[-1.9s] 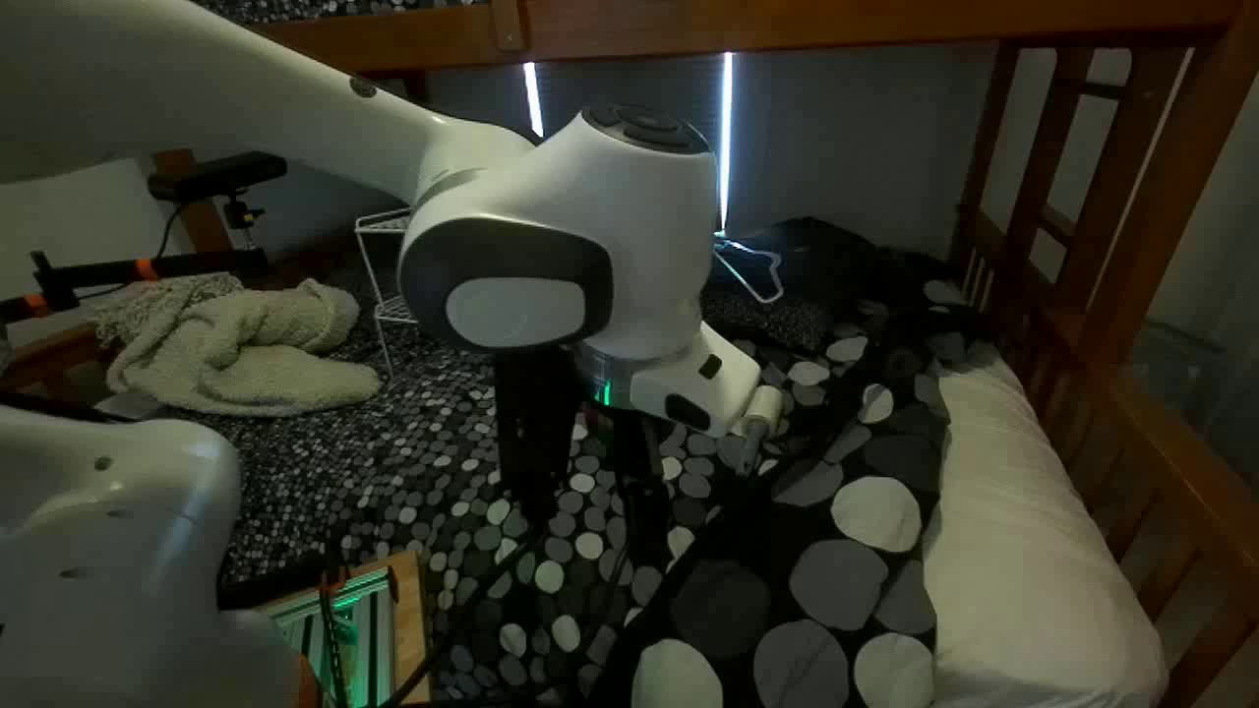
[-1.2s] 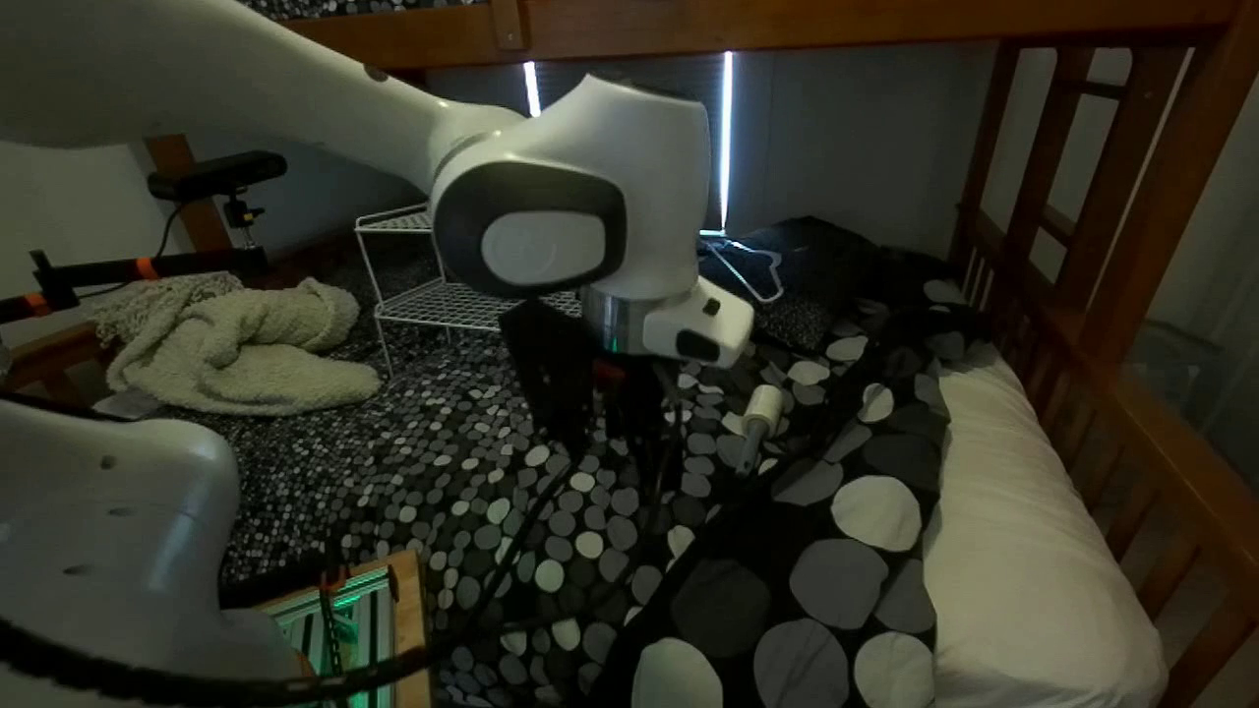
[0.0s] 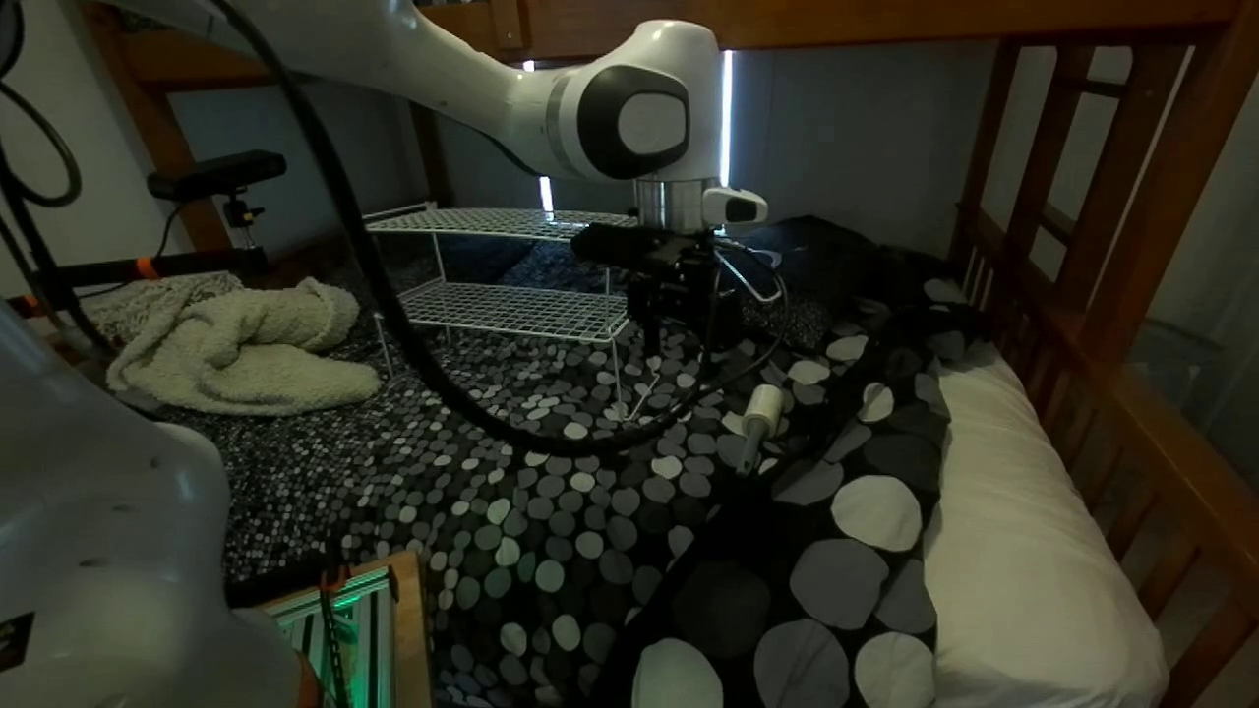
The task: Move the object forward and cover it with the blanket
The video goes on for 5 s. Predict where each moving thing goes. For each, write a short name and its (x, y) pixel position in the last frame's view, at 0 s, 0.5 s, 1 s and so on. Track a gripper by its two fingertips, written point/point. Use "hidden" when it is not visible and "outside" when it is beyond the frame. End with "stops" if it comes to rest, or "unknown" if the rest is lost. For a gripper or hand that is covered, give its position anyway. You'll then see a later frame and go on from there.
lint roller with grey handle: (757, 425) (757, 425) (757, 425) (757, 425) (757, 425) (757, 425) (757, 425) (757, 425) (757, 426) (764, 417) (797, 402)
gripper: (713, 380)/(657, 360) (726, 406)/(673, 384) (768, 420)/(715, 406) (762, 433)/(713, 421) (769, 432)/(720, 419) (774, 433)/(727, 420) (771, 425)/(726, 413) (782, 427)/(738, 418) (778, 425)/(746, 418) (791, 405)/(760, 400) (843, 360)/(808, 358)

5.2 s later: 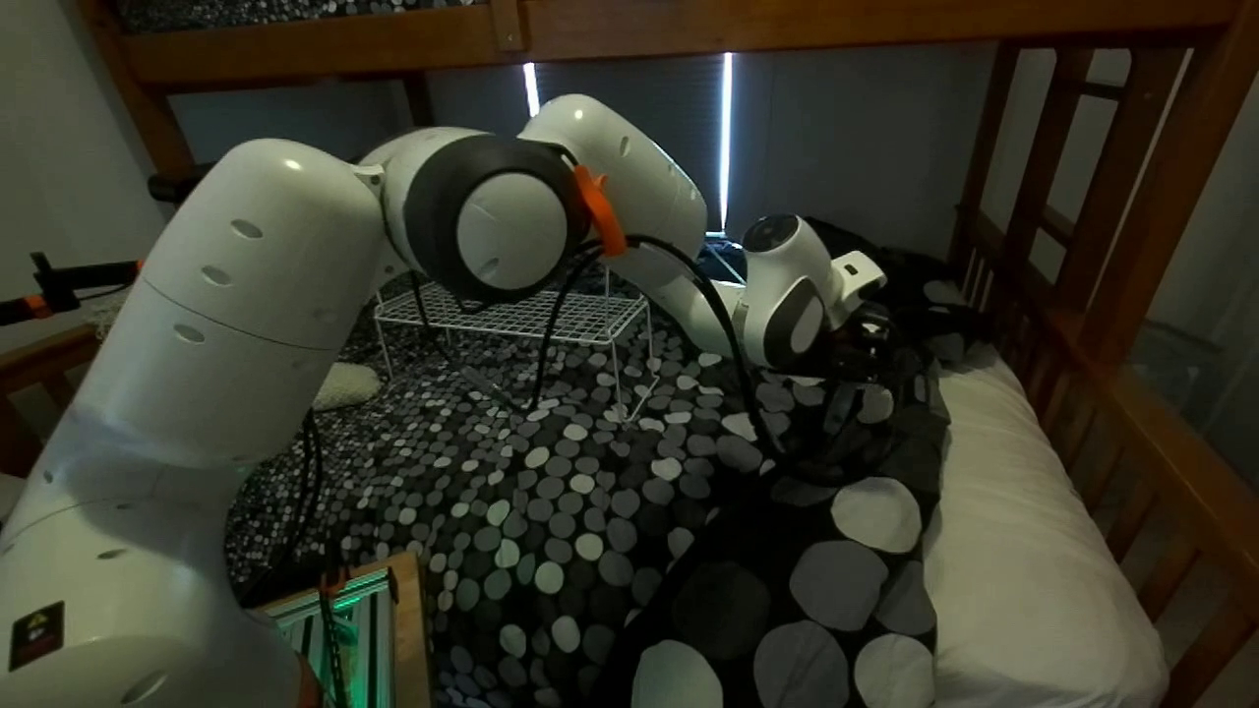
lint roller with grey handle: (818, 397) (864, 414) (929, 450) (940, 491) (952, 532) (960, 555) stops
gripper: (880, 366)/(842, 364) (902, 383)/(862, 380) (979, 420)/(932, 417) (990, 468)/(940, 460) (1002, 506)/(952, 495) (1010, 515)/(948, 499) (1025, 511)/(958, 489) (1046, 467)/(977, 446) (964, 430)/(905, 404) (912, 439)/(857, 409) (902, 439)/(848, 410)

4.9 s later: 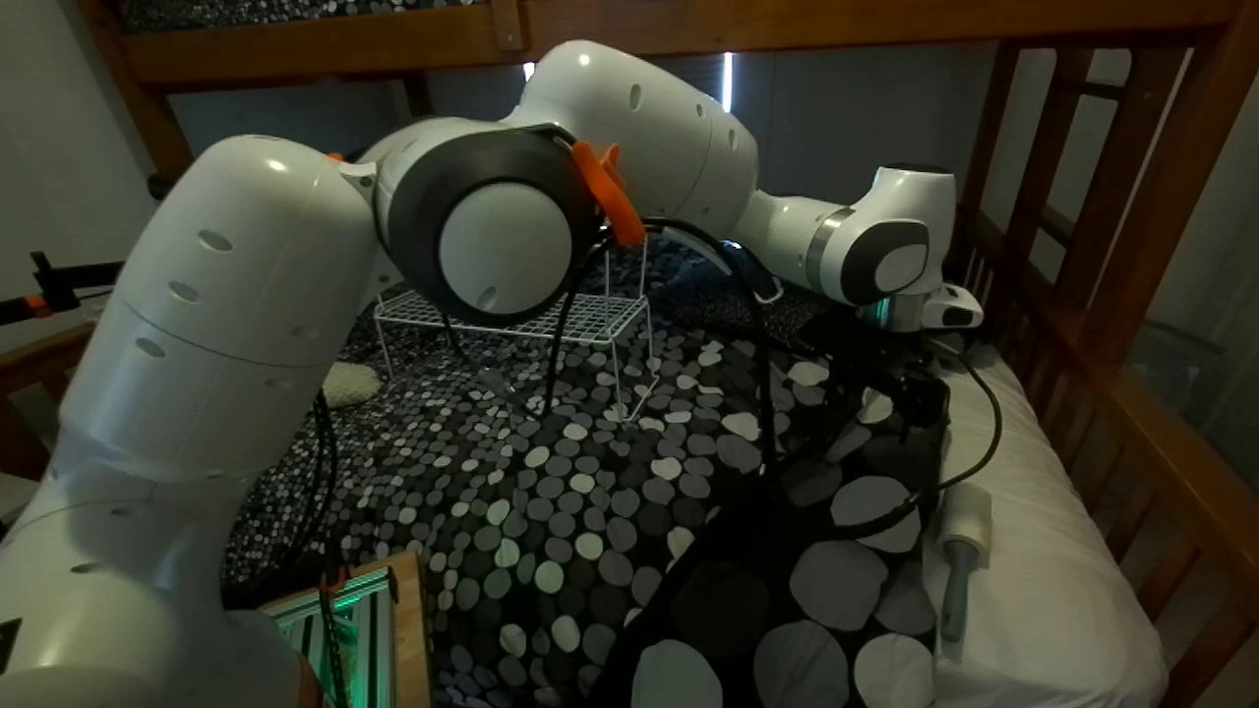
black polka-dot blanket: (626, 488) (626, 488) (626, 488) (626, 488) (627, 488) (629, 488) (631, 488) (634, 488) (637, 488) (658, 490) (659, 490)
gripper: (908, 443)/(853, 413) (859, 439)/(809, 411) (820, 467)/(772, 440) (813, 484)/(768, 461) (814, 483)/(796, 475) (825, 487)/(823, 486) (905, 502)/(902, 502) (929, 507)/(927, 506) (954, 524)/(951, 523) (1041, 569)/(1038, 567) (1040, 566)/(1037, 564)

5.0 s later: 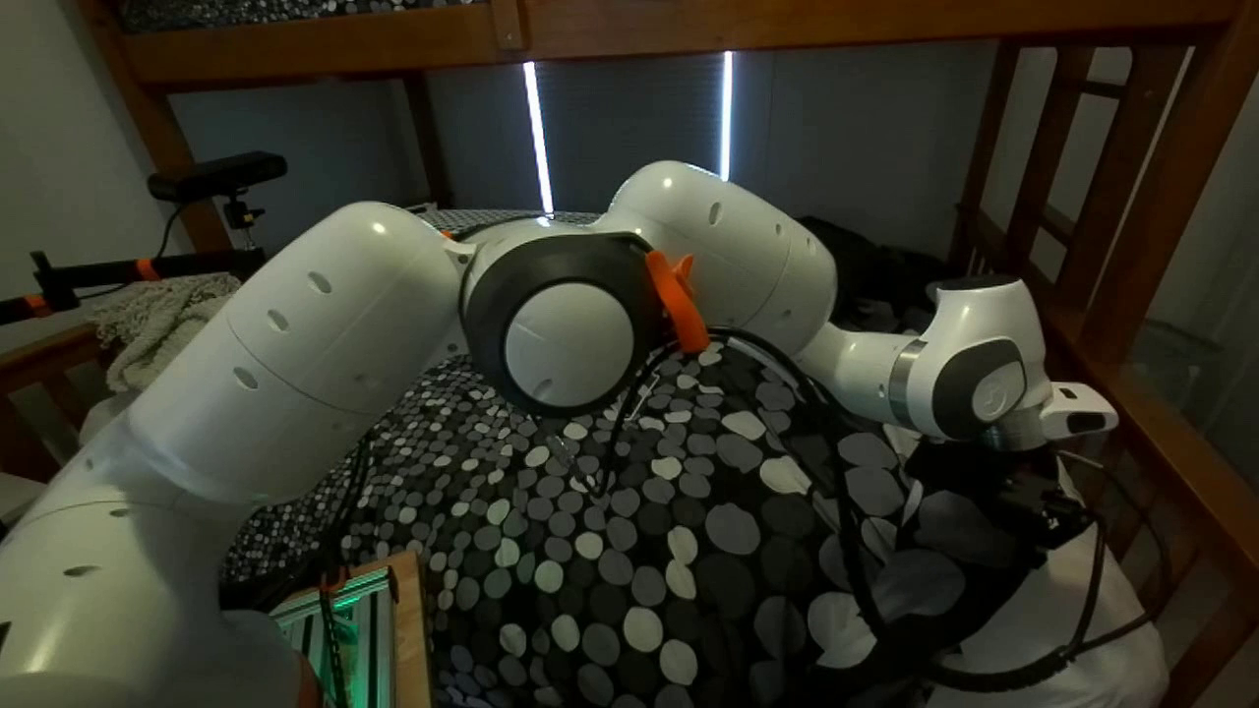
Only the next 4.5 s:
black polka-dot blanket: (659, 490) (668, 492) (689, 496) (697, 498) stops
gripper: (1040, 566)/(1037, 564) (1064, 565)/(1061, 564) (1127, 571)/(1124, 569) (1151, 569)/(1147, 567) (1163, 569)/(1160, 567) (1182, 578)/(1176, 574) (1220, 576)/(1172, 546) (1211, 567)/(1136, 522) (1195, 532)/(1115, 491) (1190, 518)/(1110, 480)

